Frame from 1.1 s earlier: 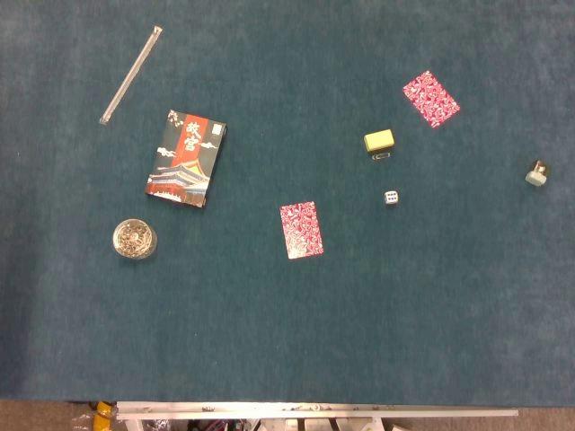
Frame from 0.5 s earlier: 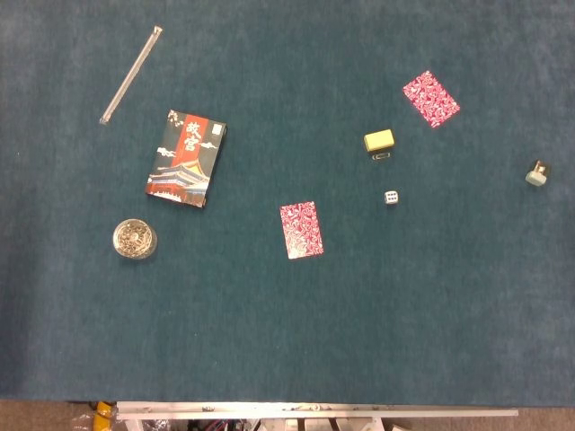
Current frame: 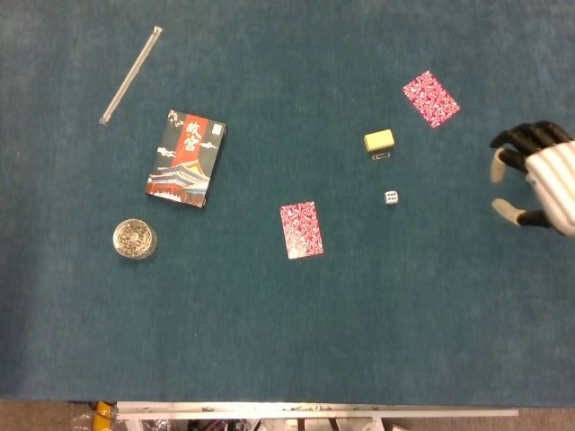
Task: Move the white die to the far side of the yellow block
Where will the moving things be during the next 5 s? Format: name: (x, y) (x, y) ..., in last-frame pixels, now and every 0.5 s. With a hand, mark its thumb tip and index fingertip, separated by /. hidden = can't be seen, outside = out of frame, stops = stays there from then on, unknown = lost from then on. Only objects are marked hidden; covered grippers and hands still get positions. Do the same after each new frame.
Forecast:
white die: (391, 198) (391, 198) (391, 198) (391, 198) (391, 197) (393, 193) (403, 180) (406, 170) (348, 127) (358, 118) (358, 118)
five-fingered robot hand: (494, 203)/(496, 180) (428, 198)/(425, 180) (397, 189)/(394, 180) (390, 200)/(388, 186) (390, 207)/(389, 189) (390, 202)/(390, 187) (401, 189)/(400, 175) (412, 183)/(408, 160) (395, 158)/(376, 95) (414, 167)/(393, 105) (487, 172)/(472, 105)

